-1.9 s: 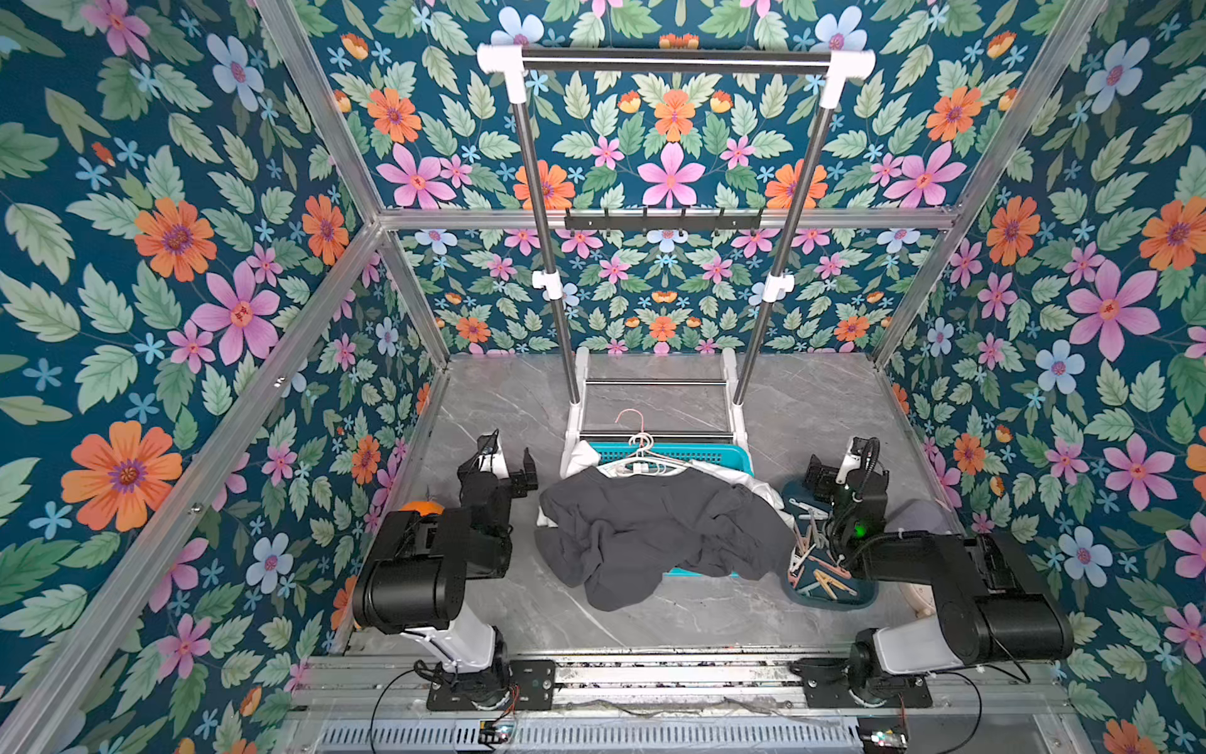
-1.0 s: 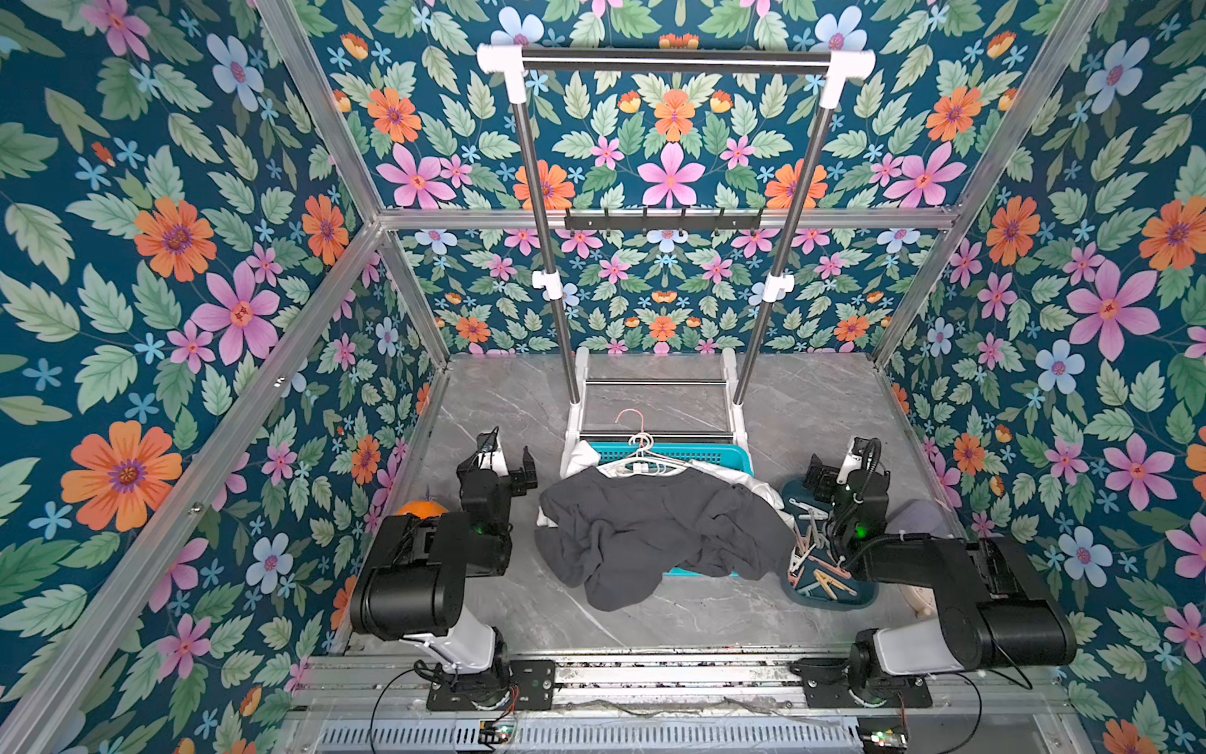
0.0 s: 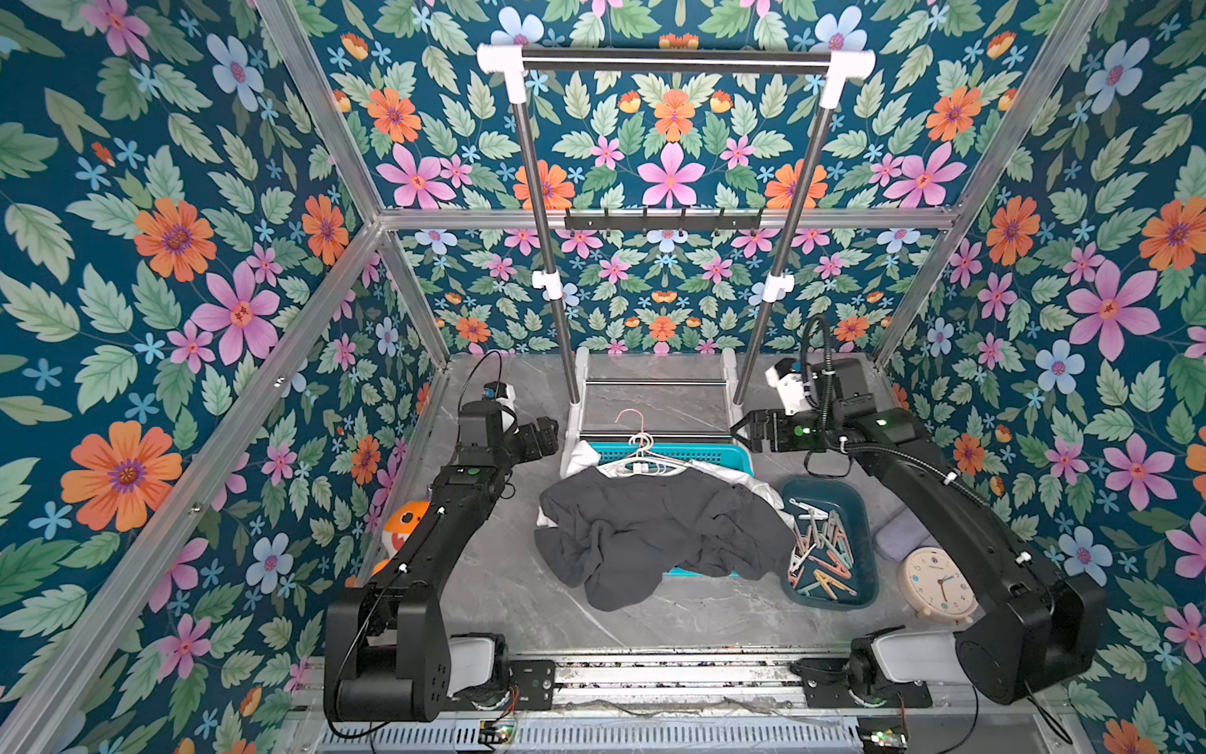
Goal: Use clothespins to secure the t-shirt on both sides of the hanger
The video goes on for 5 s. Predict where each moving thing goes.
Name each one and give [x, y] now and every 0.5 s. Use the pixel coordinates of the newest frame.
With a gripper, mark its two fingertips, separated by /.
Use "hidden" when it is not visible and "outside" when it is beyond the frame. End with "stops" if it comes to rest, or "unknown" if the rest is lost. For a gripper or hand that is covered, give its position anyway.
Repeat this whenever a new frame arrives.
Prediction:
white plastic hanger: [644, 466] [644, 466] [644, 466] [644, 466] [644, 466] [644, 465] [643, 464] [650, 454] [662, 438] [675, 422] [674, 425]
robot's left gripper: [513, 433]/[554, 424] [539, 445]/[574, 438] [545, 450]/[580, 443] [546, 449]/[580, 443] [547, 448]/[581, 443] [547, 448]/[581, 443] [546, 448]/[581, 442] [550, 425]/[584, 425] [558, 395]/[591, 405] [588, 407]/[616, 431] [606, 409]/[627, 434]
robot's right gripper: [732, 432]/[770, 430] [686, 463]/[706, 454] [684, 475]/[698, 469] [687, 481]/[697, 475] [684, 485]/[694, 481] [687, 486]/[693, 483] [684, 492]/[687, 491] [698, 475]/[699, 474] [716, 457]/[718, 455] [725, 441]/[727, 439] [725, 440]/[726, 437]

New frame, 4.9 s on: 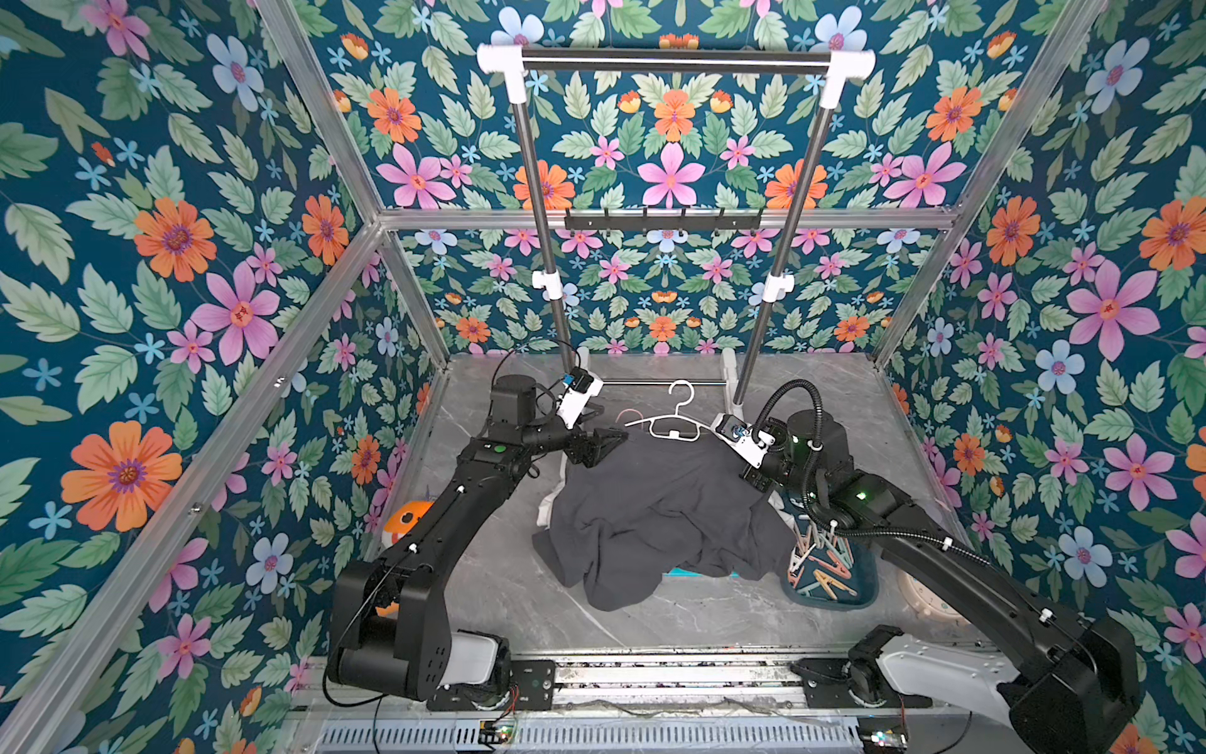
robot's left gripper: [603, 409]/[626, 435] [622, 421]/[633, 436] [627, 432]/[629, 435] [622, 426]/[625, 428] [614, 434]/[617, 436] [610, 429]/[613, 432] [611, 438]/[614, 441] [618, 442]/[621, 445] stops
robot's right gripper: [725, 439]/[726, 437] [723, 438]/[725, 435] [716, 439]/[734, 413] [734, 454]/[766, 428] [798, 469]/[835, 473] [806, 508]/[842, 523] [811, 514]/[840, 526] [810, 518]/[832, 527] [806, 517]/[831, 526] [808, 520]/[830, 528] [810, 523]/[820, 526]

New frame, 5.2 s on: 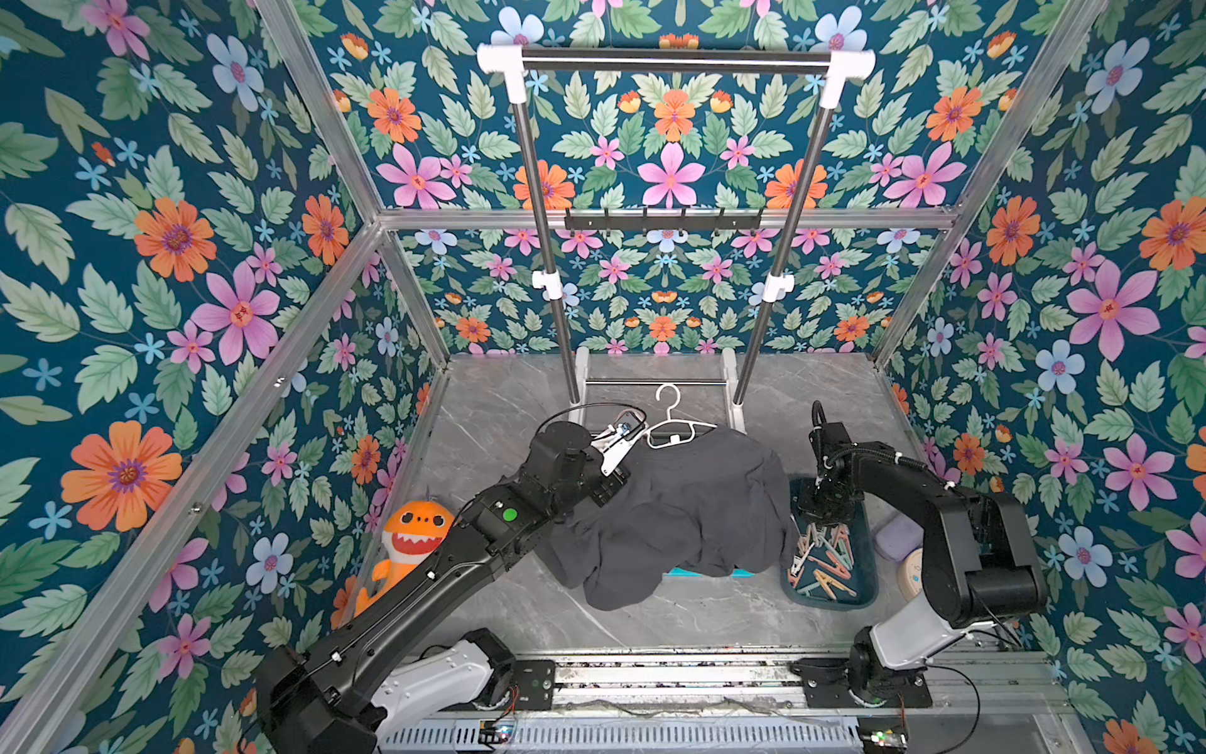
dark teal bin of clothespins: [827, 541] [827, 541] [823, 515] stops
white clothespin: [808, 511] [808, 511] [805, 492] stops
robot's right gripper: [809, 521]/[815, 524] [808, 511]/[809, 511] [804, 483]/[806, 484] [803, 489]/[805, 489] [795, 484]/[821, 490] [794, 490]/[817, 499] [802, 494]/[821, 502] [802, 494]/[816, 499] [801, 494]/[810, 496] stops

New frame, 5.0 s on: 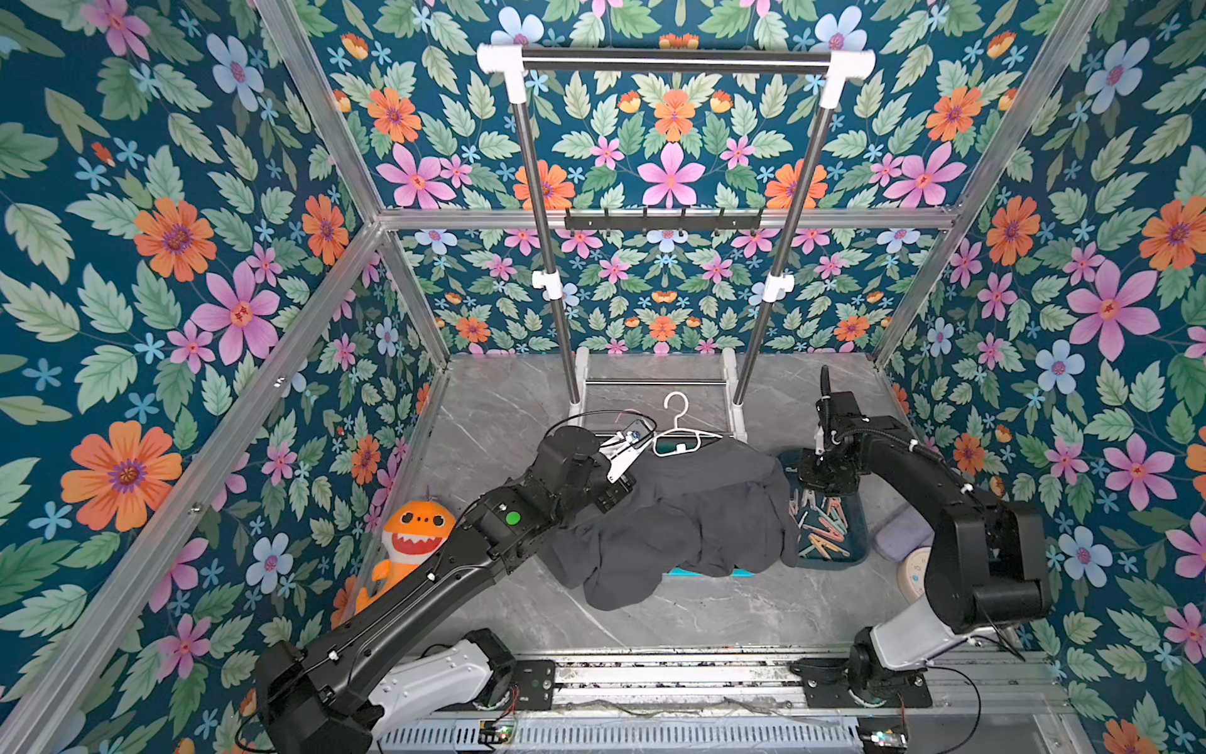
white plastic hanger: [678, 439] [686, 432] [693, 435] [689, 427] [684, 418] [680, 413] [677, 412] [677, 410] stops
white clothespin: [806, 486] [808, 467] [797, 422] [776, 402] [764, 398] [761, 400] [758, 400] stops
robot's left gripper: [630, 452]/[632, 456] [639, 441]/[642, 445] [644, 437]/[647, 441] [636, 425]/[638, 429] [635, 423]/[637, 427] [627, 416]/[630, 420] [625, 416]/[628, 420] [624, 415]/[626, 419] stops
robot's right gripper: [805, 487]/[812, 489] [815, 445]/[822, 447] [794, 417]/[800, 417] [771, 394]/[774, 391] [762, 391]/[764, 387] [759, 396]/[759, 391] [755, 391]/[755, 386] [751, 392]/[750, 388] [753, 397]/[752, 393] [754, 398]/[751, 391] [766, 412]/[763, 385]

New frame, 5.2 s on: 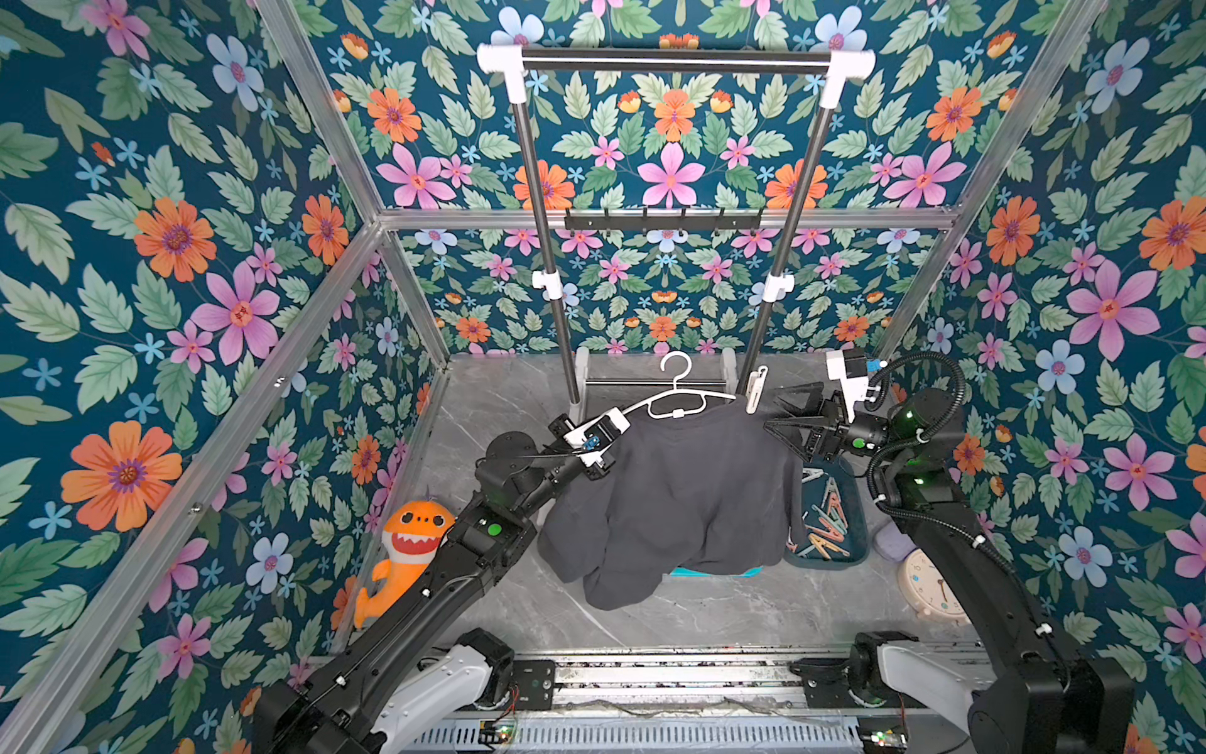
white plastic hanger: [676, 402] [678, 414] [673, 431] [669, 441] [664, 448] stops
white clothespin: [756, 390] [748, 403] [737, 420] [729, 428] [720, 432] stops
robot's left gripper: [622, 406]/[625, 410] [628, 423]/[630, 426] [631, 438]/[633, 441] [626, 452]/[628, 455] [613, 443]/[633, 462] [602, 426]/[639, 456] [587, 422]/[628, 445] [589, 425]/[627, 447] [589, 425]/[626, 447] [586, 422]/[624, 444] [577, 427]/[615, 446]
robot's right gripper: [766, 420]/[769, 393] [772, 440]/[792, 428] [795, 458]/[825, 469] [808, 475]/[838, 492] [810, 479]/[837, 495] [805, 488]/[825, 497] [787, 489]/[806, 495] [799, 497]/[802, 498] [808, 490]/[813, 491] [794, 487]/[818, 493] [789, 488]/[805, 491]

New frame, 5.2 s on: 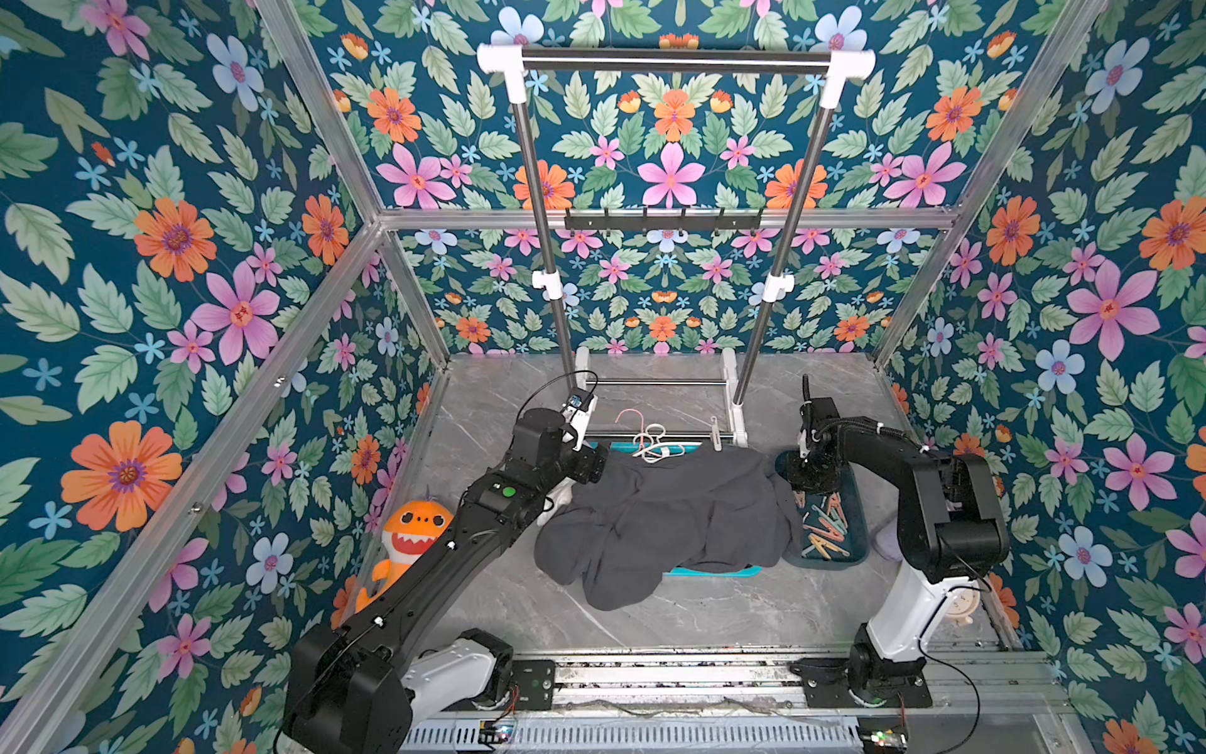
robot's left gripper: [571, 427]/[609, 444] [577, 426]/[613, 443] [570, 424]/[602, 437] [582, 440]/[606, 450] [594, 467]/[610, 473] [604, 479]/[613, 482] [609, 477]/[612, 478] [603, 464]/[606, 466] [601, 476]/[616, 481] [616, 479]/[620, 480] [618, 484]/[627, 486]
robot's right gripper: [787, 489]/[807, 493] [796, 492]/[805, 494] [801, 490]/[809, 492] [807, 487]/[815, 489] [811, 482]/[818, 484] stops

